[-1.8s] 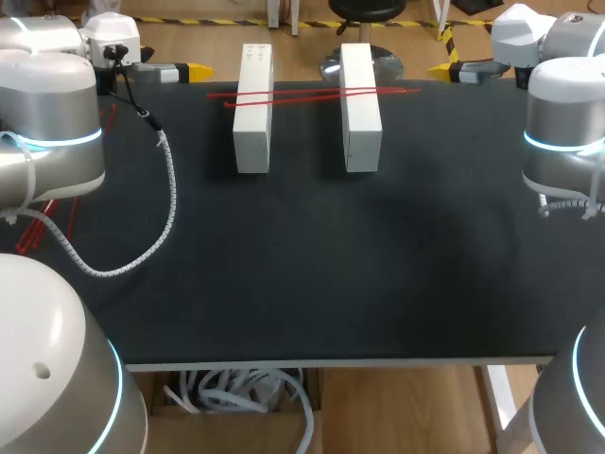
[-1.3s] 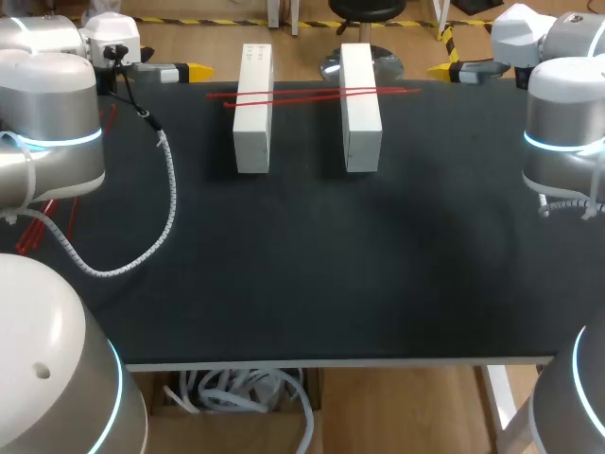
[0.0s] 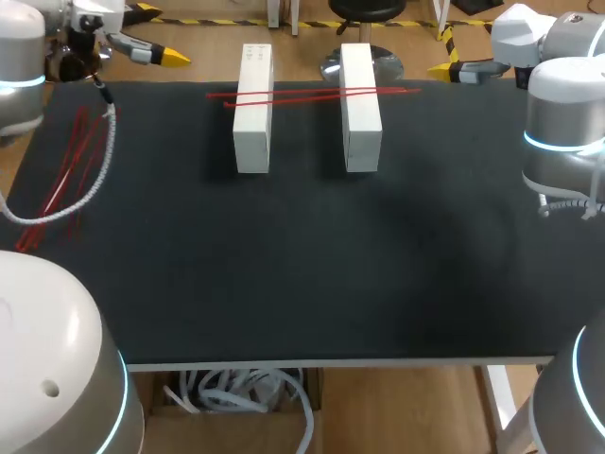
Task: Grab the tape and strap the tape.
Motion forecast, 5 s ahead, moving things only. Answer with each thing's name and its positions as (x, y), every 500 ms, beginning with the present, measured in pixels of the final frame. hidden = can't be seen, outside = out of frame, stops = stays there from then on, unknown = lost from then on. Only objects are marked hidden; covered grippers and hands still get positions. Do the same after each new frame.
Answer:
robot's left gripper: (173, 34) (165, 32) (171, 52) (181, 71) (188, 77) (190, 80) (194, 84) (207, 89) (210, 89) (208, 89) (202, 85)

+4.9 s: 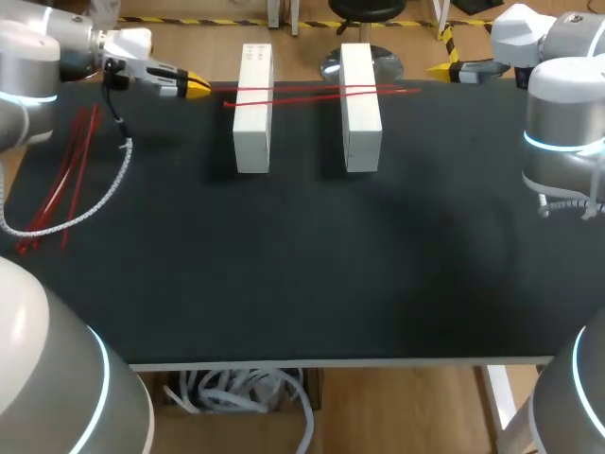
red cable tie: (302, 88) (294, 71) (291, 51) (290, 33) (288, 13) (287, 8) stops
robot's left gripper: (204, 86) (195, 63) (191, 38) (190, 17) (192, 7) (191, 1) stops
robot's right gripper: (459, 49) (459, 49) (459, 49) (459, 49) (459, 49) (459, 49) (459, 49) (457, 35) (442, 37) (420, 33) (418, 16)

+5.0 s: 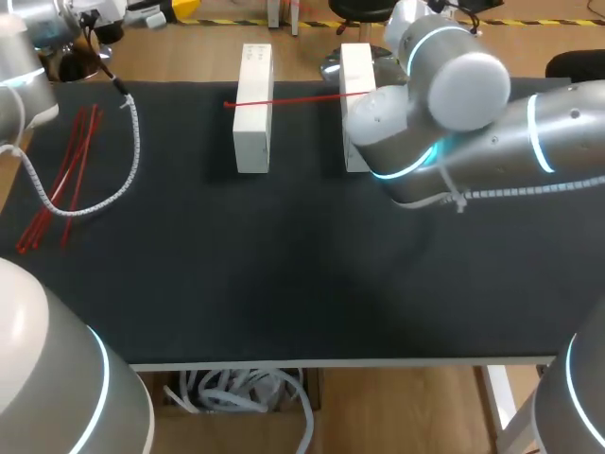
robot's right gripper: (418, 16) (397, 24) (385, 26) (373, 27) (366, 21) (361, 24) (362, 26) (370, 15) (363, 20) stops

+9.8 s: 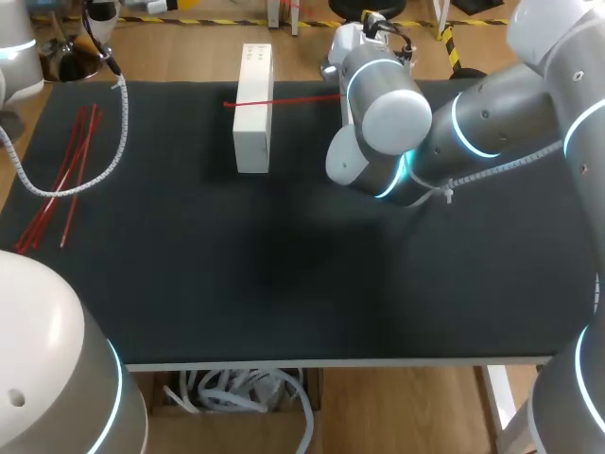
red cable tie: (287, 4) (287, 3) (287, 2) (287, 1) (288, 1) (288, 4) (283, 19) (281, 27) stops

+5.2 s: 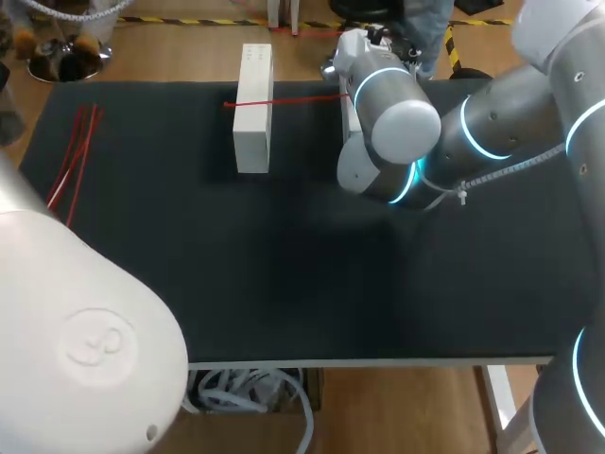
red cable tie: (282, 30) (284, 34) (283, 32) (282, 31) (281, 32) (281, 34) (279, 37) (278, 46) (280, 46) (283, 41) (285, 38)
robot's right gripper: (366, 32) (364, 32) (366, 11) outside outside outside outside outside outside outside outside

